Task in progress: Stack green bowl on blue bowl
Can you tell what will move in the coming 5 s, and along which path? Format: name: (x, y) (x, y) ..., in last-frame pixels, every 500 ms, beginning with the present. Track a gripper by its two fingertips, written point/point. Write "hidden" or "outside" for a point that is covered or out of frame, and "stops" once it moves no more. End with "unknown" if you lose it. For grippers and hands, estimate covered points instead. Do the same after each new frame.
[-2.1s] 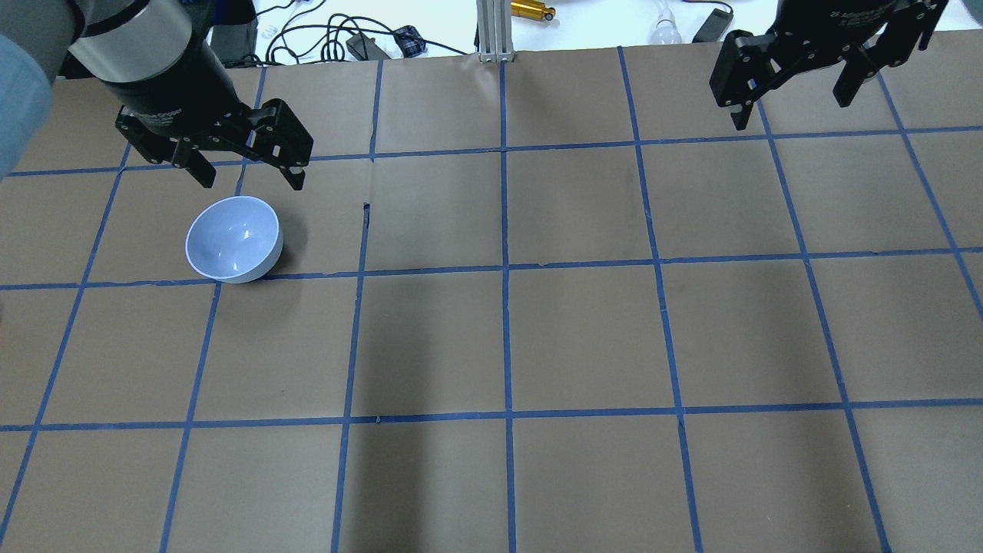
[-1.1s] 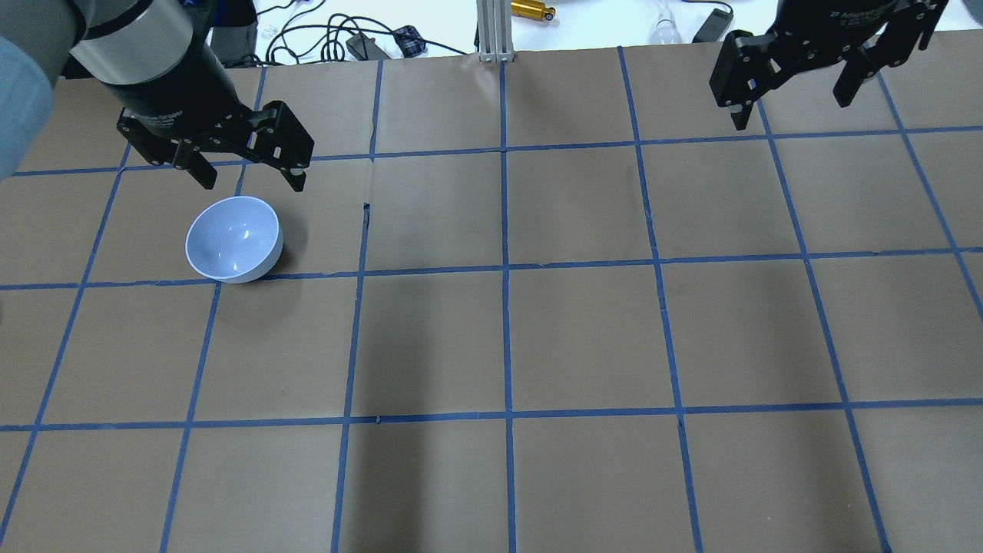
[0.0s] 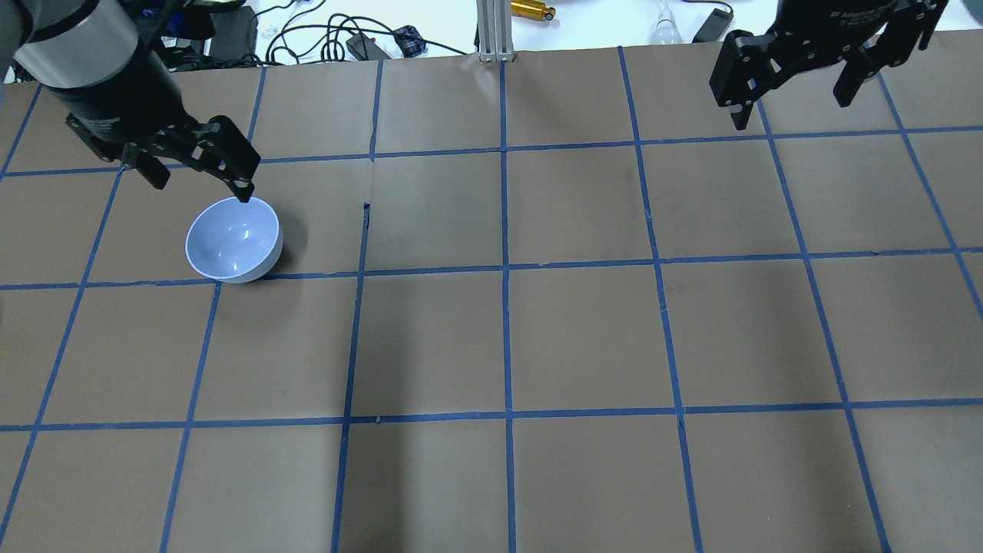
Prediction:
left gripper: (160, 186)/(246, 200) (84, 204)/(157, 223) outside outside outside outside outside outside outside outside outside

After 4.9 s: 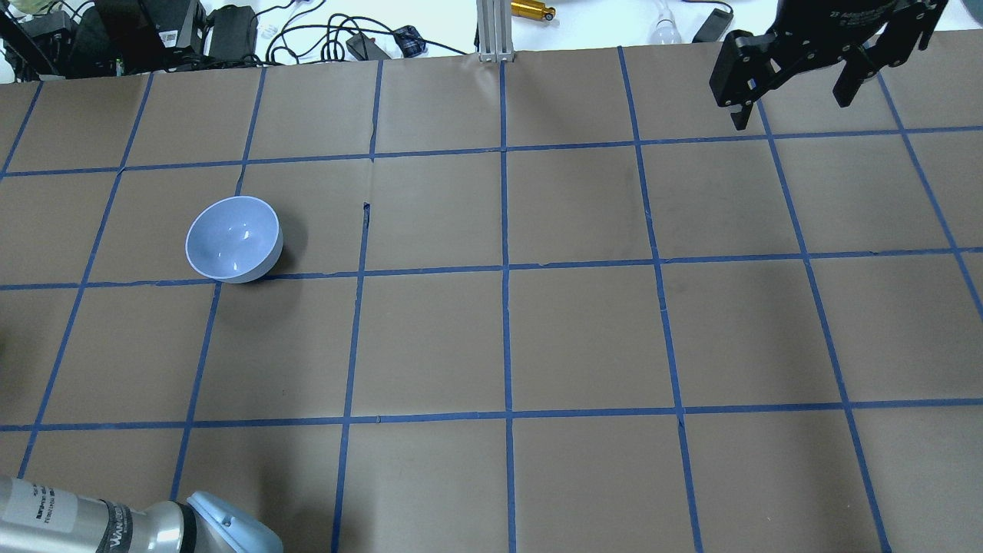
green bowl: hidden hidden hidden hidden hidden hidden hidden (3, 243) (88, 190) (197, 201) (213, 198)
left gripper: outside outside outside outside outside outside outside outside (53, 226)/(61, 240) (169, 233)/(175, 249) (189, 232)/(195, 246)

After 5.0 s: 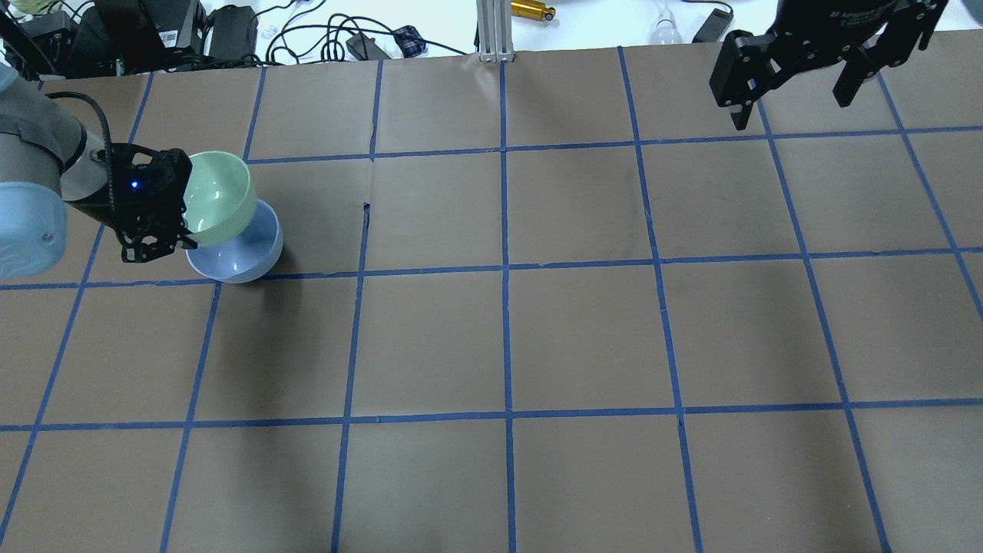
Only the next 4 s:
green bowl: (214, 198) (221, 218) (229, 237) stops
left gripper: (189, 232)/(195, 246) (198, 251)/(202, 264) (204, 250)/(199, 273) (196, 214)/(190, 273) (209, 193)/(221, 248) (224, 172)/(255, 220) (231, 184)/(291, 218) (231, 209)/(313, 221) (216, 213)/(302, 213)

